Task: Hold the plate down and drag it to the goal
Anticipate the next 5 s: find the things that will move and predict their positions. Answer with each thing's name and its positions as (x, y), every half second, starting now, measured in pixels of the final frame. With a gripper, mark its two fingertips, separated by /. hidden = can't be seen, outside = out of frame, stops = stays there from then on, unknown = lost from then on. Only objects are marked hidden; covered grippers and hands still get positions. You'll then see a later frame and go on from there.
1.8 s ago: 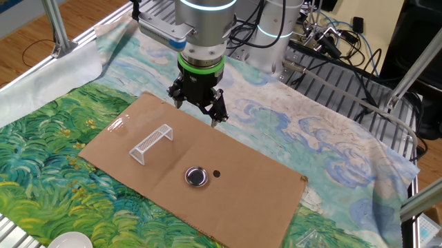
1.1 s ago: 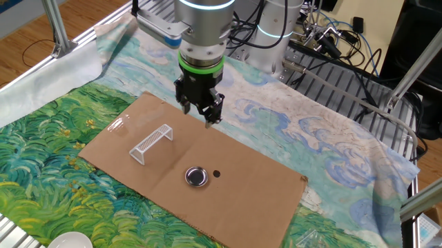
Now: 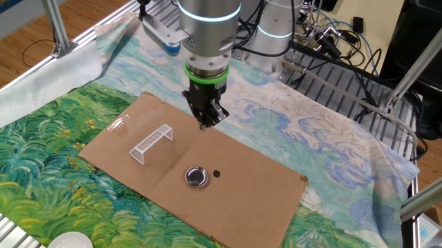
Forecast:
gripper: (205, 127)/(205, 127) (204, 133)/(204, 133) (205, 142)/(205, 142) (203, 156)/(203, 156) (201, 164)/(201, 164) (199, 168)/(199, 168) (199, 168)/(199, 168) (199, 168)/(199, 168) (199, 167)/(199, 167) (199, 168)/(199, 168) (200, 173)/(200, 173)

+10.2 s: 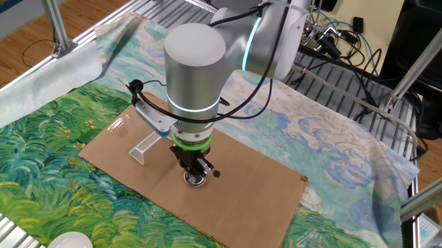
small round metal plate: (195, 176) (194, 176) (192, 175) (190, 175) (187, 173) (184, 171) (180, 168) (177, 166) stops
gripper: (191, 174)/(191, 174) (190, 173)/(190, 173) (188, 171)/(188, 171) (185, 169)/(185, 169) (183, 168)/(183, 168) (180, 166)/(180, 166) (176, 164)/(176, 164) (172, 162)/(172, 162) stops

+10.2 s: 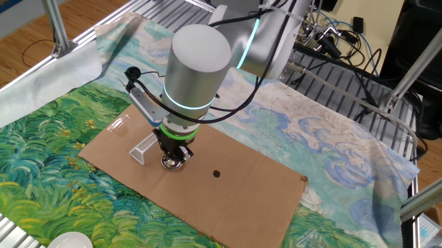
small round metal plate: (172, 161) (172, 160) (172, 160) (170, 159) (167, 159) (164, 159) (162, 158) stops
gripper: (168, 156)/(168, 156) (168, 155)/(168, 155) (167, 155)/(167, 155) (165, 154)/(165, 154) (161, 154)/(161, 154) (158, 152)/(158, 152) (157, 152)/(157, 152) stops

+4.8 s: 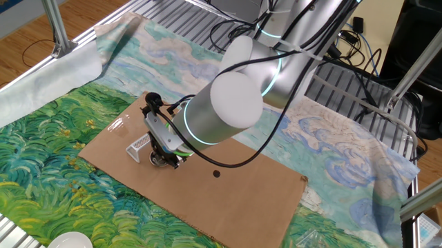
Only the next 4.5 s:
gripper: (155, 152)/(155, 152) (154, 152)/(154, 152) (155, 151)/(155, 151) (156, 151)/(156, 151) (157, 152)/(157, 152) (158, 153)/(158, 153) (159, 156)/(159, 156) (160, 156)/(160, 156) (163, 160)/(163, 160) (165, 161)/(165, 161)

